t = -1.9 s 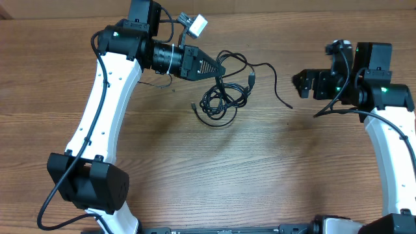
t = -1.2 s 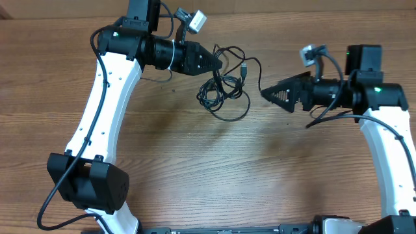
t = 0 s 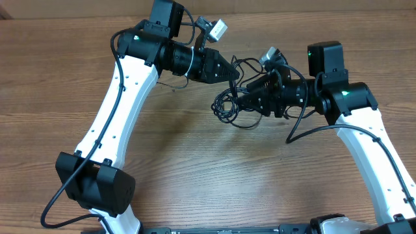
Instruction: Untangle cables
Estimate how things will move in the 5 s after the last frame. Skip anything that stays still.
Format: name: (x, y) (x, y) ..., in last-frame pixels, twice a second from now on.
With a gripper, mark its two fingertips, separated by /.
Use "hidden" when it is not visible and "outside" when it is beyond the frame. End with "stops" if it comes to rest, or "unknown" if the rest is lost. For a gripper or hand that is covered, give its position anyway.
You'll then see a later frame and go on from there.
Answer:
black cable with slim plug: (242, 94) (240, 92) (252, 87) (272, 82) stops
black USB cable: (235, 104) (237, 101) (245, 95) (256, 89) stops
robot's left gripper: (237, 74)/(237, 74) (236, 74)/(236, 74) (226, 79)/(243, 81) (226, 90)/(238, 98) (237, 96)/(244, 109) (244, 92)/(247, 105) (249, 97)/(253, 102) (242, 102)/(269, 94) (232, 114)/(260, 89) (238, 102)/(258, 71) (248, 103)/(260, 77)
robot's right gripper: (241, 99)/(247, 89) (245, 94)/(245, 94) (263, 86)/(263, 86) (275, 81)/(275, 81) stops

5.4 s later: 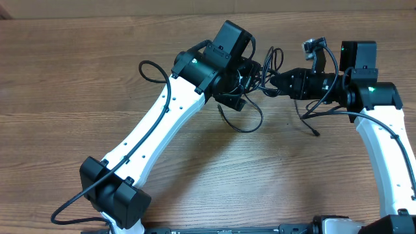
robot's left gripper: (244, 99)/(255, 75) (247, 88)/(250, 79) (248, 83)/(248, 83) (247, 81)/(248, 81) (244, 75)/(244, 74) (226, 66)/(229, 61) (222, 74)/(233, 65) (221, 94)/(248, 72) (234, 108)/(258, 80) (239, 101)/(259, 71) (242, 104)/(260, 74)
robot's right gripper: (273, 81)/(273, 81) (273, 79)/(273, 79) (275, 83)/(275, 83) (279, 86)/(279, 86) (279, 86)/(279, 86) (287, 85)/(287, 85) (288, 84)/(288, 84) (288, 84)/(288, 84) (288, 84)/(288, 84) (285, 85)/(285, 85) (278, 87)/(278, 87)

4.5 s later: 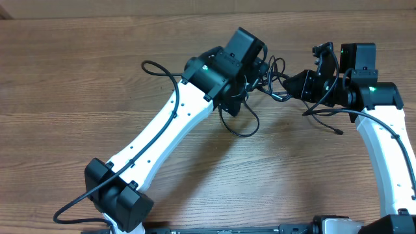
black cable with slim plug: (276, 86) (273, 88) (271, 89) (270, 89) (269, 91) (269, 93) (268, 93) (267, 92) (265, 92) (254, 96) (244, 102)
black USB cable: (258, 94) (256, 95) (255, 96) (254, 97) (253, 98) (252, 99) (251, 99) (251, 100) (248, 100) (241, 102) (235, 106)
robot's left gripper: (239, 101)/(259, 71) (242, 104)/(260, 74) (247, 96)/(256, 80) (251, 89)/(252, 88) (249, 90)/(250, 89) (247, 87)/(247, 86) (246, 85)/(246, 85) (243, 83)/(244, 83) (238, 81)/(239, 81) (230, 83)/(230, 83) (218, 86)/(219, 86)
robot's right gripper: (285, 85)/(285, 85) (278, 87)/(278, 87) (277, 89)/(277, 89) (277, 89)/(277, 89) (278, 91)/(278, 91) (280, 95)/(280, 95) (282, 96)/(283, 96) (283, 96)/(283, 96) (282, 94)/(282, 94) (280, 94)/(289, 96) (274, 91)/(296, 97)

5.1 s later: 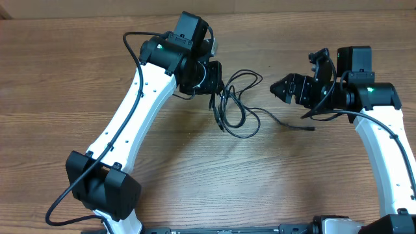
black cable with slim plug: (244, 103) (242, 105) (227, 114) (229, 111) (232, 110) (232, 112) (231, 118) (228, 118) (222, 117) stops
black USB cable: (234, 107) (231, 110) (217, 114) (219, 112) (221, 110) (220, 109) (216, 108) (204, 103) (202, 103) (201, 103) (208, 98)
robot's left gripper: (217, 88)/(218, 88) (215, 94)/(216, 94) (205, 102)/(205, 102) (213, 96)/(214, 96) (214, 92)/(215, 93) (220, 85)/(220, 86) (210, 76)/(211, 76) (158, 65)/(159, 65) (155, 68)/(155, 67) (155, 67)/(156, 67) (158, 62)/(159, 62)
robot's right gripper: (272, 90)/(293, 95) (255, 93)/(275, 92) (247, 110)/(261, 86) (239, 110)/(246, 80) (225, 118)/(226, 89) (225, 117)/(226, 97) (227, 112)/(227, 112) (238, 116)/(238, 116) (242, 122)/(246, 113) (241, 129)/(251, 113) (245, 119)/(261, 89)

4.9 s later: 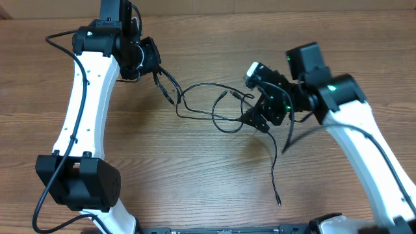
black cable with slim plug: (221, 119) (230, 114) (236, 127) (239, 133) (239, 132) (239, 132) (240, 133) (240, 133) (240, 128) (240, 124) (234, 122)
black USB cable: (205, 99) (220, 93) (231, 116) (236, 124) (240, 126) (243, 128) (244, 129) (244, 131) (245, 124) (246, 118) (243, 117)
robot's left gripper: (155, 66)/(156, 65) (194, 54)/(194, 54) (202, 73)/(202, 73) (211, 84)/(211, 84) (226, 92)/(226, 92) (226, 89)/(226, 89) (227, 87)/(227, 88) (233, 90)/(233, 90) (234, 79)/(231, 106) (218, 75)/(221, 91) (231, 68)/(233, 86)
robot's right gripper: (243, 119)/(259, 91) (245, 107)/(267, 78) (243, 96)/(267, 68) (239, 94)/(262, 63) (242, 88)/(252, 74) (244, 87)/(246, 84) (238, 98)/(247, 80) (241, 88)/(241, 88) (243, 86)/(243, 86) (263, 65)/(263, 65) (261, 63)/(261, 63)

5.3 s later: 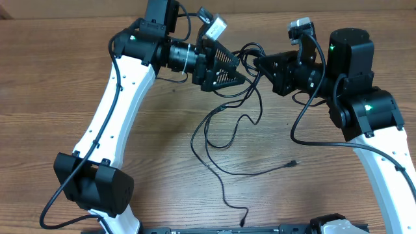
black cable with slim plug: (228, 122) (224, 121) (222, 121) (220, 121) (220, 120) (217, 121) (216, 121) (216, 121) (210, 120) (203, 118) (198, 117)
black USB cable: (239, 116) (237, 117) (236, 116) (235, 115) (235, 116) (235, 116) (236, 117) (235, 118) (228, 116) (220, 114) (214, 112)
robot's left gripper: (238, 62)/(244, 77) (239, 57)/(244, 65) (240, 56)/(245, 64) (244, 60)/(244, 60) (243, 62)/(243, 62) (242, 62)/(242, 62) (239, 63)/(239, 63) (233, 65)/(234, 65) (224, 74)/(224, 74) (219, 77)/(219, 77) (185, 70)/(185, 70)
robot's right gripper: (258, 62)/(258, 62) (254, 65)/(254, 65) (252, 66)/(252, 66) (250, 66)/(250, 66) (253, 69)/(253, 69) (254, 69)/(254, 69) (255, 69)/(255, 68) (254, 69)/(254, 69) (251, 72)/(251, 72) (249, 74)/(249, 74) (251, 71)/(265, 66)

